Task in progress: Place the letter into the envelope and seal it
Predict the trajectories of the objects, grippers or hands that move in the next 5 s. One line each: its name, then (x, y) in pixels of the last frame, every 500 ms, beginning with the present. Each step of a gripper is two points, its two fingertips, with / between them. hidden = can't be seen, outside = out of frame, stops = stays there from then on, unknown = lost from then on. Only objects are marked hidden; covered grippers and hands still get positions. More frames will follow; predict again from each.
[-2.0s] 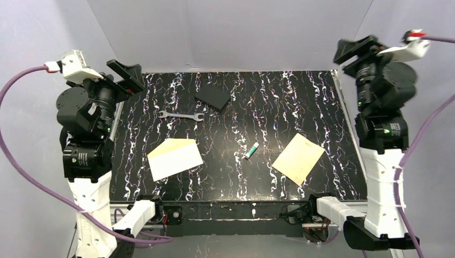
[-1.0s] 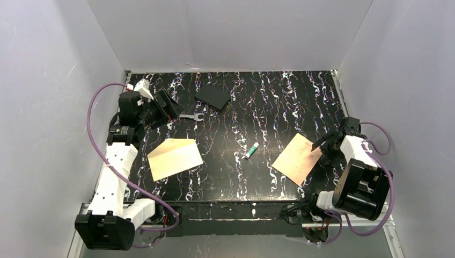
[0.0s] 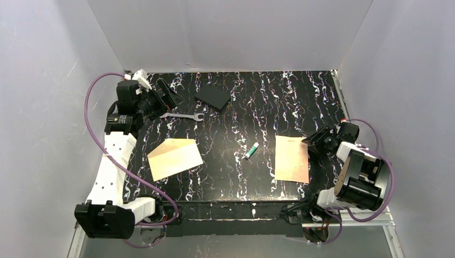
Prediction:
tan paper letter: (292, 159) (291, 159) (287, 162) (284, 163) (281, 165) (277, 167) (277, 164) (285, 151) (298, 107) (280, 67) (284, 48)
robot's left gripper: (169, 108)/(184, 98) (232, 141)/(242, 138) (268, 154)/(272, 153) (275, 157)/(277, 157) (272, 159)/(274, 159) (271, 159)/(274, 159) (270, 158)/(273, 158) (266, 151)/(278, 149) (242, 99)/(257, 95) (235, 74)/(247, 77) (250, 64)/(257, 61)
robot's right gripper: (303, 141)/(308, 148) (301, 140)/(307, 148) (299, 144)/(304, 152) (296, 147)/(301, 155) (293, 154)/(295, 157) (291, 149)/(296, 156) (292, 151)/(293, 154) (303, 136)/(303, 136) (304, 92)/(304, 92) (300, 49)/(300, 49) (309, 30)/(309, 30)

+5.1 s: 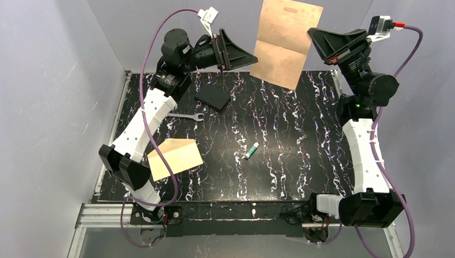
tan paper letter: (285, 43) (282, 47) (271, 59) (255, 77) (243, 96) (236, 110) (239, 117) (239, 116) (246, 100) (259, 71) (251, 74)
robot's left gripper: (252, 61)/(257, 59) (258, 58)/(258, 58) (245, 58)/(245, 58) (242, 65)/(242, 65) (240, 88)/(240, 88) (234, 100)/(234, 100) (233, 102)/(233, 102) (234, 102)/(234, 102) (236, 98)/(233, 101) (213, 76)/(224, 77) (221, 70)/(229, 81)
robot's right gripper: (311, 28)/(311, 28) (311, 31)/(311, 31) (306, 50)/(302, 42) (297, 45)/(303, 44) (266, 87)/(270, 75) (251, 112)/(251, 106) (256, 115)/(255, 110) (256, 115)/(254, 110) (253, 110)/(253, 110) (267, 71)/(267, 71) (256, 73)/(256, 73)

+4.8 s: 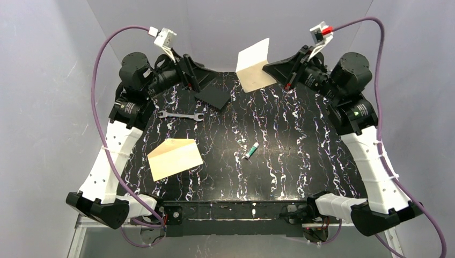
tan paper letter: (255, 66) (244, 90) (243, 93) (244, 97) (243, 98) (242, 100) (242, 102) (243, 72) (245, 62) (247, 63) (246, 79)
robot's left gripper: (207, 67)/(219, 73) (237, 86)/(242, 100) (239, 97)/(240, 103) (235, 96)/(239, 109) (236, 98)/(237, 103) (239, 103)/(239, 104) (239, 106)/(239, 106) (240, 73)/(240, 73) (245, 65)/(245, 65) (244, 68)/(244, 68) (196, 122)/(211, 115)
robot's right gripper: (264, 66)/(264, 66) (251, 79)/(251, 79) (249, 84)/(249, 84) (248, 84)/(248, 84) (248, 85)/(248, 85) (246, 86)/(246, 86) (247, 79)/(253, 73) (262, 65)/(263, 66) (250, 64)/(247, 63) (252, 61)/(252, 61) (250, 84)/(250, 84)

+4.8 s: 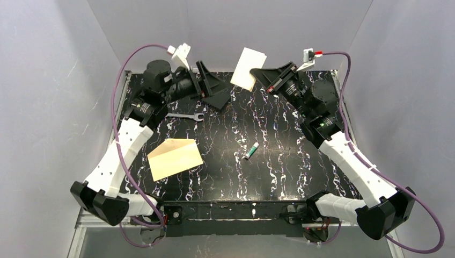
tan paper letter: (248, 69) (243, 97) (240, 107) (240, 104) (240, 105) (243, 105) (245, 106) (245, 106) (230, 116) (206, 134) (200, 145)
cream envelope: (174, 158) (174, 158) (175, 158) (179, 143) (180, 139) (180, 139) (182, 141) (185, 150) (186, 156) stops
robot's left gripper: (219, 89)/(229, 85) (173, 170)/(188, 159) (169, 174)/(179, 159) (169, 161)/(178, 147) (156, 142)/(168, 129) (154, 127)/(163, 118) (170, 121)/(179, 116) (202, 131)/(209, 128) (189, 118)/(202, 111) (167, 163)/(180, 152) (168, 166)/(180, 157)
robot's right gripper: (252, 69)/(252, 69) (245, 105)/(245, 105) (243, 107)/(243, 107) (241, 103)/(241, 103) (242, 104)/(242, 104) (245, 103)/(245, 103) (247, 105)/(247, 105) (248, 105)/(248, 105) (239, 109)/(239, 109) (205, 130)/(205, 130) (201, 148)/(201, 148)

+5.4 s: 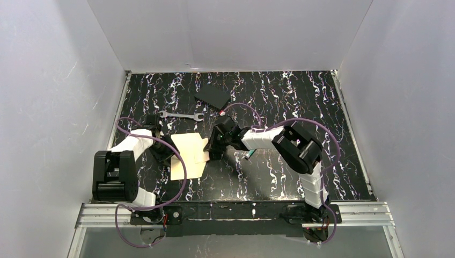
cream envelope: (188, 155) (191, 154) (194, 152) (199, 151) (203, 150) (205, 150) stops
robot's left gripper: (173, 165)/(180, 159) (179, 163)/(185, 157) (180, 163)/(187, 157) (179, 161)/(186, 155) (184, 155)/(190, 149) (188, 153)/(193, 147) stops
robot's right gripper: (205, 150)/(205, 150) (201, 150)/(201, 150) (197, 152)/(199, 152) (201, 148)/(207, 148) (202, 146)/(214, 145) (206, 150)/(211, 149) (203, 144)/(213, 143) (205, 140)/(216, 138) (205, 143)/(210, 142) (205, 142)/(212, 142) (210, 140)/(215, 140)

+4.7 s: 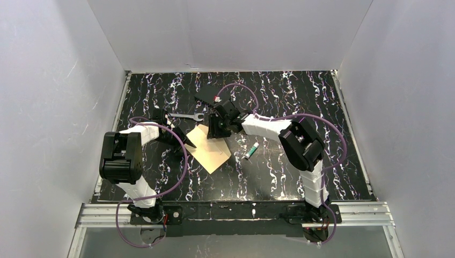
green and white glue stick: (252, 150) (252, 150) (252, 150) (252, 150) (252, 150) (252, 150) (254, 151) (255, 152) (250, 146) (230, 120) (226, 114)
robot's left gripper: (191, 153)/(195, 147) (191, 152)/(195, 148) (194, 152)/(197, 147) (187, 153)/(195, 142) (186, 154)/(191, 147) (170, 145)/(185, 132) (156, 139)/(173, 128) (162, 137)/(178, 126) (179, 132)/(192, 123) (218, 129)/(227, 121) (228, 125)/(232, 119)
robot's right gripper: (207, 137)/(216, 137) (210, 142)/(215, 142) (205, 144)/(211, 145) (207, 136)/(215, 136) (238, 122)/(248, 124) (254, 141)/(268, 146) (253, 143)/(262, 147) (255, 146)/(261, 149) (254, 141)/(256, 142) (232, 110)/(234, 113) (228, 107)/(229, 109)

